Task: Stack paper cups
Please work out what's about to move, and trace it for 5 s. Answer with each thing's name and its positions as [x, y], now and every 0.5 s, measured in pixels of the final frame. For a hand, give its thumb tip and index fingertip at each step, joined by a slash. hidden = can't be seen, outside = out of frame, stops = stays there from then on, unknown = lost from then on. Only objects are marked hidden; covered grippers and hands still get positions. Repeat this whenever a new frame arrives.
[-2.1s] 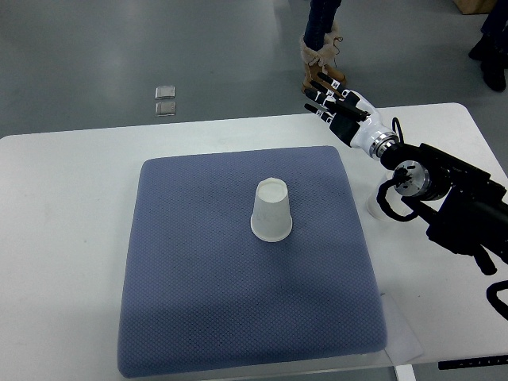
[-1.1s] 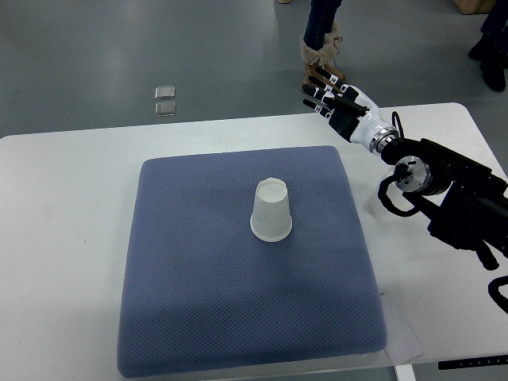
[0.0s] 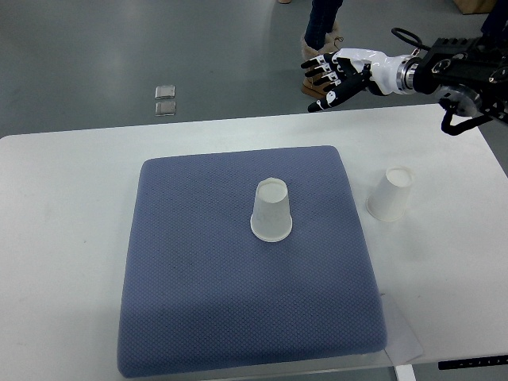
black and white robot hand: [310, 110]/[302, 66] [364, 139]/[329, 101] [439, 107]/[387, 73] [457, 112]/[405, 77] [439, 151]/[397, 118] [416, 175]/[385, 139] [404, 193]/[378, 155] [399, 202]/[375, 163] [399, 201]/[378, 169] [399, 199]/[381, 173] [400, 191]/[385, 169]

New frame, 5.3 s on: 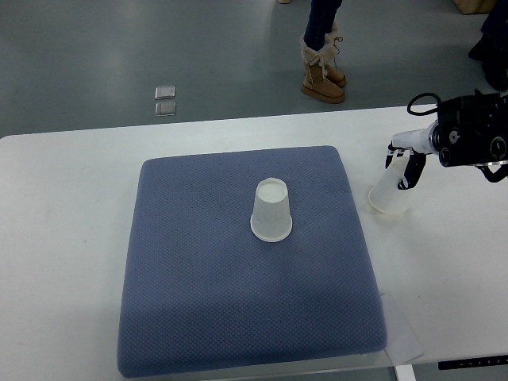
white paper cup: [393, 187] [408, 134] [402, 101] [373, 80] [307, 94] [269, 127] [254, 148] [258, 157] [267, 162] [271, 166] [273, 170]
black and white robot hand: [400, 187]/[387, 167] [417, 136]/[401, 114] [413, 102]/[394, 79] [385, 80]/[362, 57] [318, 94]/[294, 71] [276, 127]/[252, 105] [259, 148]/[236, 127] [264, 157]/[242, 137] [271, 163]/[251, 142] [276, 167]/[256, 147] [279, 171]/[258, 151]

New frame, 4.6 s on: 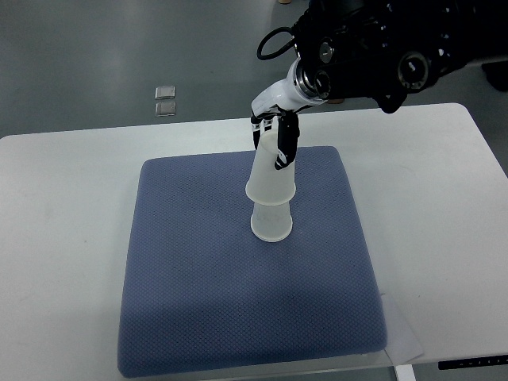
white paper cup: [271, 167] [274, 171] [273, 172] [274, 176] [272, 197] [271, 206] stops
black and white robot hand: [277, 168]/[256, 148] [279, 171]/[259, 152] [279, 173]/[259, 153] [280, 177]/[260, 156] [282, 179]/[260, 156] [283, 179]/[259, 154] [287, 129]/[266, 98] [288, 71]/[286, 36] [306, 31]/[319, 8] [347, 74]/[344, 56] [336, 74]/[351, 60]

